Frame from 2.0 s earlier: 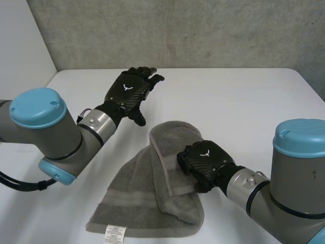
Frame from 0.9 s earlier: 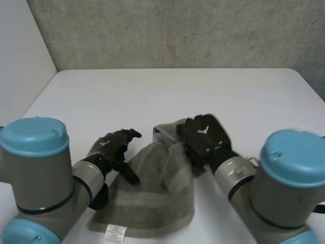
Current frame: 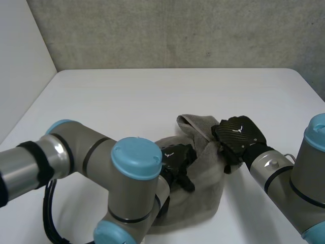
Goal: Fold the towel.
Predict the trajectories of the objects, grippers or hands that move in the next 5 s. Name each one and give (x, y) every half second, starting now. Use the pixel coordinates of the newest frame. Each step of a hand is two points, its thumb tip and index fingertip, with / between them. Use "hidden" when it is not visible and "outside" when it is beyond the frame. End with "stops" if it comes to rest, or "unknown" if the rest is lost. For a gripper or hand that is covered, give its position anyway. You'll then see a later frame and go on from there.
gray towel: (177, 176) (172, 159) (167, 160) (180, 26) (155, 126) (155, 132) (158, 133) (163, 130) (168, 122) (171, 119) (176, 86)
left hand: (192, 189)/(194, 157) (144, 143)/(152, 124) (116, 138)/(125, 120) outside (102, 123)/(112, 109) (109, 138)/(128, 104) (119, 154)/(136, 124) (124, 165)/(135, 145) (102, 144)/(112, 126) (75, 102)/(89, 82) outside
right hand: (227, 171)/(215, 136) (244, 132)/(233, 120) (248, 143)/(239, 139) outside (239, 131)/(226, 120) (237, 153)/(226, 142) (237, 162)/(226, 151) (241, 159)/(231, 148) (266, 131)/(255, 118) (295, 77)/(284, 66) outside

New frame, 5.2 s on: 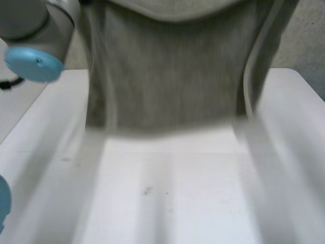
gray towel: (179, 64) (170, 90) (176, 120) (175, 117) (170, 113) (164, 113) (171, 112) (188, 100) (188, 104) (175, 65) (182, 134)
left hand: outside (101, 125)/(109, 112) (98, 125)/(108, 112) (98, 105)/(108, 93) (95, 87)/(105, 75) (81, 98)/(91, 87) (77, 109)/(88, 98) (62, 89)/(76, 71) (86, 77)/(96, 65) (79, 72)/(87, 60) (73, 163)/(88, 149)
right hand: outside (243, 133)/(233, 127) (251, 156)/(233, 125) (225, 165)/(209, 127) (207, 163)/(197, 130) (250, 135)/(246, 126) (275, 105)/(268, 95) (318, 46)/(310, 32) (293, 68)/(280, 55) (281, 70)/(272, 58) (296, 163)/(281, 150)

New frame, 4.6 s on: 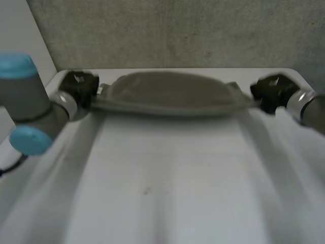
gray towel: (170, 95) (185, 144) (187, 139) (187, 135) (185, 136) (183, 137) (200, 140) (209, 143) (192, 144) (191, 144) (185, 145)
left hand: (86, 108)/(94, 97) (70, 177)/(87, 162) (92, 144)/(105, 130) (110, 118)/(119, 104) (109, 126)/(118, 95) (107, 134)/(116, 87) (107, 135)/(116, 87) (107, 136)/(116, 88) (110, 136)/(119, 88) (118, 137)/(128, 88) (118, 137)/(129, 88)
right hand: (266, 110)/(256, 100) (304, 176)/(287, 163) (286, 147)/(273, 132) (273, 126)/(262, 111) (276, 142)/(265, 127) (279, 158)/(268, 144) (256, 129)/(242, 113) (219, 117)/(203, 100) (164, 163)/(146, 141) (237, 165)/(218, 131) (221, 150)/(203, 127)

